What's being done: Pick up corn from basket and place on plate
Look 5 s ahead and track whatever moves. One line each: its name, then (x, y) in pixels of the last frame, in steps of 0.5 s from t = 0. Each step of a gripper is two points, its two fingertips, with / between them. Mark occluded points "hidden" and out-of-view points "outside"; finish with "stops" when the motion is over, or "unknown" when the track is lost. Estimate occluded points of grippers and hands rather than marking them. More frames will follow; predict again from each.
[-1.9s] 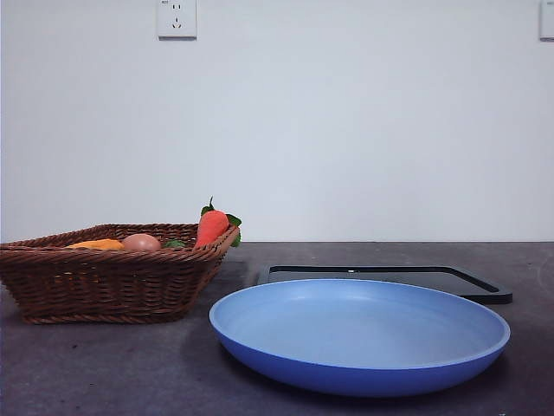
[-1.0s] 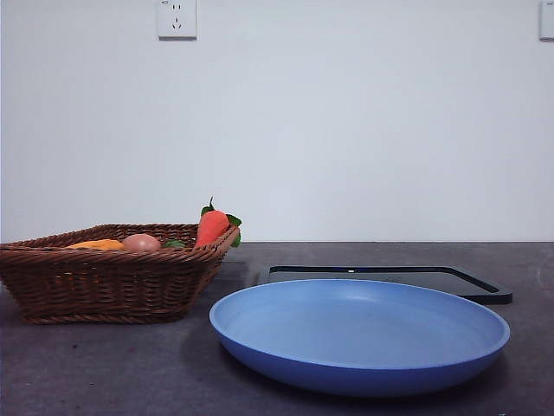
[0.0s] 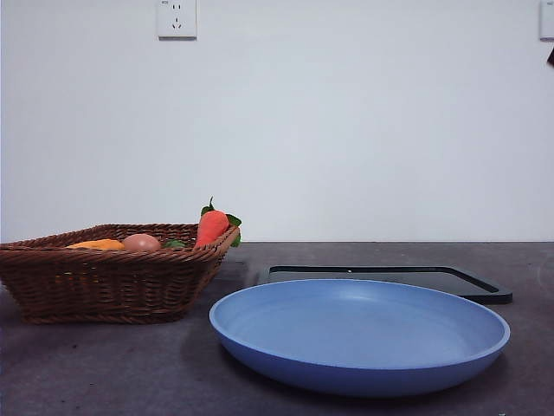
blue plate: (359, 337) (359, 337) (360, 342) (358, 285) (363, 147) (383, 99) (384, 96) (366, 153) (337, 203) (331, 221) (336, 227)
orange-yellow toy corn: (95, 260) (95, 260) (95, 260) (95, 260) (95, 260) (95, 260) (95, 261) (145, 112) (255, 152) (306, 200) (293, 209)
left gripper: outside outside outside outside (8, 127)/(68, 122) (61, 241)/(121, 241) (73, 274)/(117, 273) (126, 120)/(175, 110) (239, 156)/(289, 144) (291, 203)/(343, 198) (274, 215)/(346, 205)
right gripper: outside (463, 206)/(503, 232) (456, 279)/(478, 292) (447, 265)/(458, 271) (448, 135)/(459, 138) (470, 89)/(480, 95) (471, 87)/(481, 92) (454, 143)/(464, 147) (427, 194)/(435, 199) (421, 208)/(428, 212) (426, 213)/(434, 216)

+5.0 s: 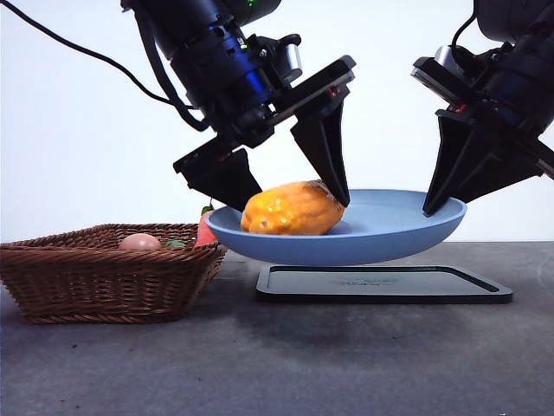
blue plate: (336, 227) (354, 225) (362, 257) (361, 270) stops
orange-yellow toy corn: (293, 210) (314, 206) (333, 245) (333, 255) stops
left gripper: (274, 216)/(346, 205) (287, 130)/(351, 96) (240, 32)/(299, 0) outside outside (175, 6)/(229, 0) outside outside outside outside outside
right gripper: (427, 213)/(435, 217) (442, 216)/(449, 219) (433, 251)/(439, 255) (428, 259)/(440, 263) (439, 139)/(464, 152) outside outside outside outside outside outside

